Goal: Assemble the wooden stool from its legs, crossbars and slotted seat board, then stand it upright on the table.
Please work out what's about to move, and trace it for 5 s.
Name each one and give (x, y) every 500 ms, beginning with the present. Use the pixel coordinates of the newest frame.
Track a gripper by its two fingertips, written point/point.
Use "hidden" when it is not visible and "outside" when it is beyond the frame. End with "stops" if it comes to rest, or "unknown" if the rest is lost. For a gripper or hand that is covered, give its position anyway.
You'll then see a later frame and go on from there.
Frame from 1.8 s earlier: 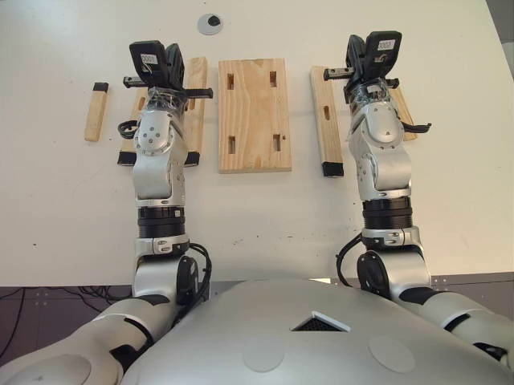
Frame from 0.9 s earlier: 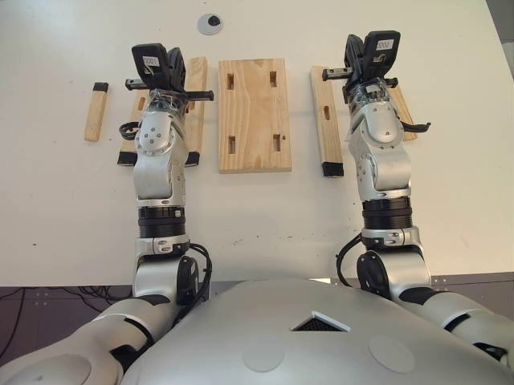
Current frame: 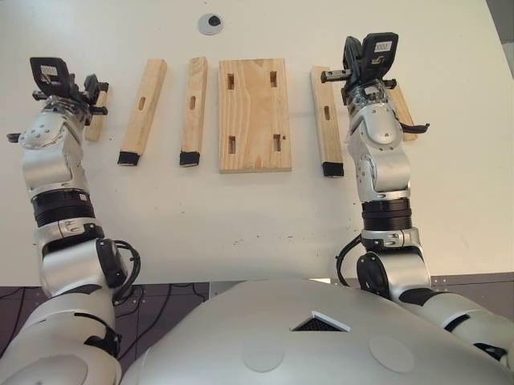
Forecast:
short wooden crossbar with black tip: (96, 111) (88, 114) (95, 115) (100, 104) (103, 47) (104, 13) hidden hidden hidden (288, 6) (356, 37)
left gripper: (69, 75)/(94, 75) (78, 113)/(104, 114) (84, 116)/(105, 117) (89, 105)/(106, 106) (89, 39)/(108, 40) (148, 0)/(167, 0) (232, 0)/(250, 0) (229, 0)/(247, 1) (240, 0)/(261, 6) (247, 11)/(271, 23) (232, 45)/(255, 65)
right gripper: (349, 36)/(357, 38) (349, 37)/(357, 39) (348, 40)/(357, 42) (346, 38)/(356, 40) (337, 14)/(352, 15) (310, 0)/(328, 0) (280, 0)/(300, 0) (286, 0)/(305, 0) (288, 0)/(305, 0) (312, 0)/(326, 0) (376, 16)/(389, 13)

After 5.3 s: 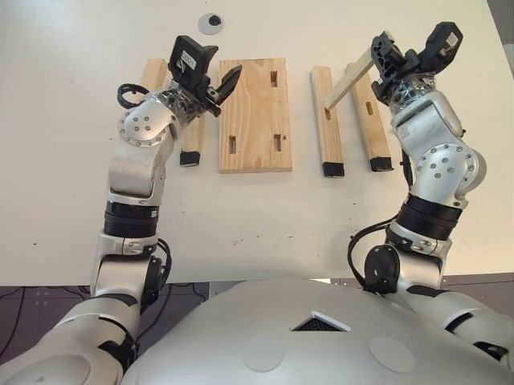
short wooden crossbar with black tip: (358, 71) (359, 79) (357, 92) (355, 106) (352, 115) (347, 116) stops
slotted wooden leg with black tip: (327, 120) (330, 120) (334, 128) (338, 136) (339, 142) stops
left gripper: (218, 47)/(242, 65) (218, 45)/(242, 64) (213, 41)/(237, 59) (208, 36)/(233, 54) (203, 32)/(229, 48) (198, 28)/(224, 43) (195, 27)/(222, 41) (194, 28)/(221, 41) (193, 31)/(219, 44) (189, 38)/(216, 49) (185, 44)/(212, 55)
right gripper: (375, 39)/(387, 34) (375, 49)/(386, 43) (369, 66)/(382, 62) (363, 83)/(377, 80) (350, 112)/(364, 109) (334, 134)/(350, 129) (340, 84)/(360, 75) (346, 25)/(361, 17) (337, 51)/(348, 46) (336, 99)/(352, 88) (334, 147)/(355, 129)

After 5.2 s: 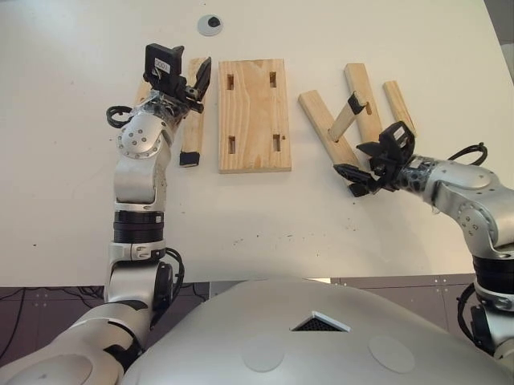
short wooden crossbar with black tip: (347, 116) (344, 115) (340, 112) hidden (288, 2) (292, 9) (205, 2) (245, 72) (230, 68) (226, 71) (233, 83)
slotted wooden leg with black tip: (336, 142) (333, 141) (323, 93) (300, 31) (263, 50) (254, 56) (195, 34) (190, 78) (173, 79) (169, 83) (175, 89)
left gripper: (183, 47)/(210, 57) (184, 47)/(212, 57) (185, 26)/(215, 33) (190, 0)/(223, 0) (202, 0)/(233, 0) (186, 0)/(209, 0) (116, 0)/(145, 0) (187, 39)/(201, 59) (169, 43)/(181, 62) (165, 50)/(175, 71) (174, 60)/(183, 84)
right gripper: (333, 166)/(357, 146) (333, 166)/(355, 147) (326, 122)/(349, 107) (306, 70)/(329, 51) (292, 108)/(310, 78) (290, 119)/(306, 88) (287, 161)/(297, 133) (294, 152)/(307, 124) (293, 155)/(305, 127) (293, 158)/(304, 131) (293, 161)/(304, 134)

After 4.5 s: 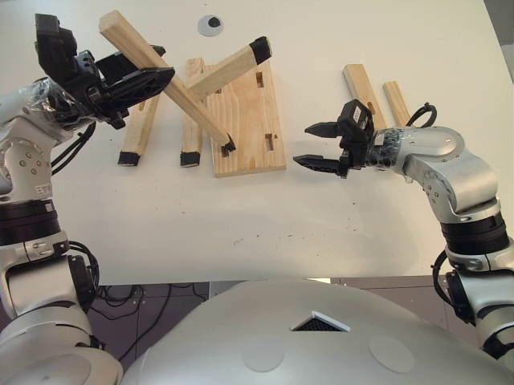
short wooden crossbar with black tip: (226, 71) (233, 83) (239, 96) (246, 108) (252, 112) (253, 106) stops
slotted wooden leg with black tip: (169, 83) (175, 89) (181, 95) (188, 101) (195, 104) (195, 97) stops
slotted wooden leg with black tip: (143, 111) (143, 111) (143, 111) (143, 111) (150, 111) (148, 111) (143, 111) (141, 112) (137, 112) (135, 102) (137, 71)
wooden seat board with four slots: (244, 117) (244, 117) (245, 118) (245, 118) (252, 116) (255, 112) stops
left gripper: (165, 50)/(175, 71) (174, 60)/(183, 84) (184, 71)/(192, 97) (194, 81)/(200, 111) (202, 88)/(206, 118) (194, 85)/(201, 113) (158, 100)/(178, 120) (127, 118)/(154, 126) (124, 126)/(149, 132) (120, 122)/(144, 127) (118, 91)/(140, 95)
right gripper: (293, 158)/(304, 131) (293, 161)/(304, 134) (292, 164)/(304, 137) (292, 167)/(304, 140) (292, 168)/(304, 142) (290, 166)/(302, 141) (288, 164)/(301, 138) (288, 163)/(302, 138) (289, 162)/(303, 137) (308, 130)/(325, 112) (363, 37)/(389, 38)

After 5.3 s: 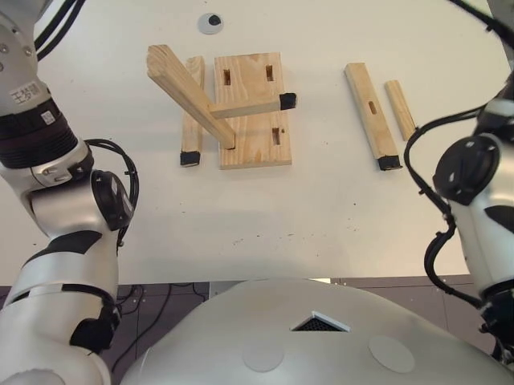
slotted wooden leg with black tip: hidden hidden hidden hidden hidden hidden (328, 63) (323, 63) (318, 62) stops
right gripper: outside outside outside outside outside outside (349, 2)/(356, 0) (344, 1)/(351, 0) (338, 4)/(343, 2) (330, 23)/(332, 10) (319, 45)/(322, 20)

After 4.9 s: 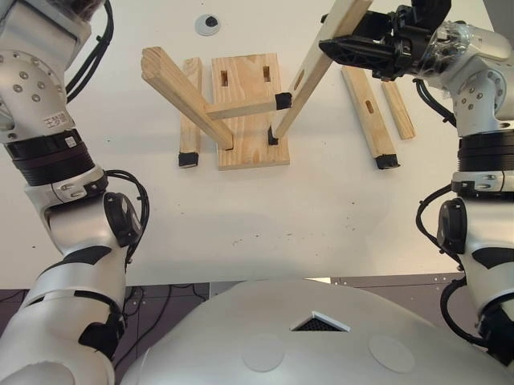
short wooden crossbar with black tip: (249, 107) (249, 107) (249, 107) (249, 107) (249, 107) (249, 107) (249, 107) (248, 102) (246, 87) stops
slotted wooden leg with black tip: (188, 99) (188, 99) (188, 99) (188, 99) (188, 99) (188, 99) (188, 99) (188, 97) (186, 79) (188, 79) (190, 78)
slotted wooden leg with black tip: (320, 66) (320, 67) (321, 72) (323, 77) (324, 77) (323, 76) (324, 75) (320, 85) (314, 68) (311, 66) (307, 63)
wooden seat board with four slots: (250, 111) (250, 111) (250, 111) (250, 111) (250, 111) (250, 111) (250, 111) (247, 108) (247, 97) stops
left gripper: outside outside outside outside outside outside outside outside (193, 0)/(226, 0) (203, 0)/(236, 0) (213, 0)/(245, 0)
right gripper: (319, 44)/(322, 19) (319, 51)/(321, 23) (319, 63)/(322, 31) (321, 74)/(324, 41) (322, 75)/(325, 43) (321, 74)/(324, 41) (321, 73)/(324, 40) (318, 92)/(320, 56) (311, 70)/(314, 36) (306, 66)/(309, 34) (301, 63)/(304, 33)

